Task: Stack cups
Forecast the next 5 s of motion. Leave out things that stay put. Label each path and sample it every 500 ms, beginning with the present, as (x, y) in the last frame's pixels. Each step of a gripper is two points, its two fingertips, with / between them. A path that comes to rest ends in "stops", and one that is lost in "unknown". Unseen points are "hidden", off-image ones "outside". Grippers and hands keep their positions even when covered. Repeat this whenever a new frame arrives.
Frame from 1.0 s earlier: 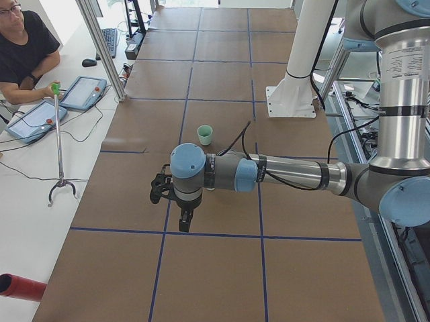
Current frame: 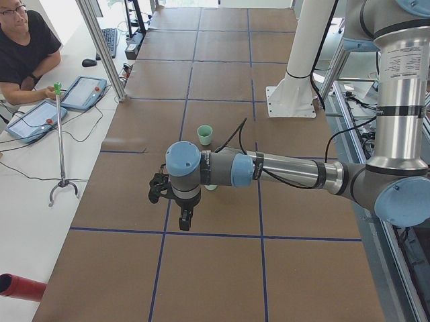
light green cup: (210, 179) (210, 179) (210, 179) (210, 179) (210, 179) (210, 178) (210, 175) (210, 172) (199, 148) (195, 132) (199, 127)
robot's left gripper: (187, 226)/(193, 201) (191, 227)/(195, 202) (187, 217)/(191, 193) (195, 192)/(197, 172) (211, 195)/(211, 176) (213, 197)/(213, 179) (211, 196)/(211, 180) (211, 183)/(210, 181) (199, 152)/(199, 152) (201, 132)/(201, 131) (204, 125)/(204, 125)

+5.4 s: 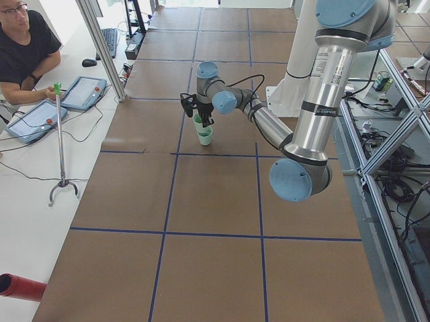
light green cup: (202, 123) (202, 126) (203, 129) (204, 132) hidden hidden hidden (204, 132) stops
robot's left gripper: (205, 127)/(205, 127) (208, 129)/(207, 129) (209, 131)/(207, 129) (206, 134)/(201, 121) (181, 162)/(183, 145) (177, 224)/(185, 201) (186, 241)/(193, 217) (184, 235)/(191, 211) (185, 228)/(191, 203) (185, 232)/(191, 207) (181, 235)/(187, 210)

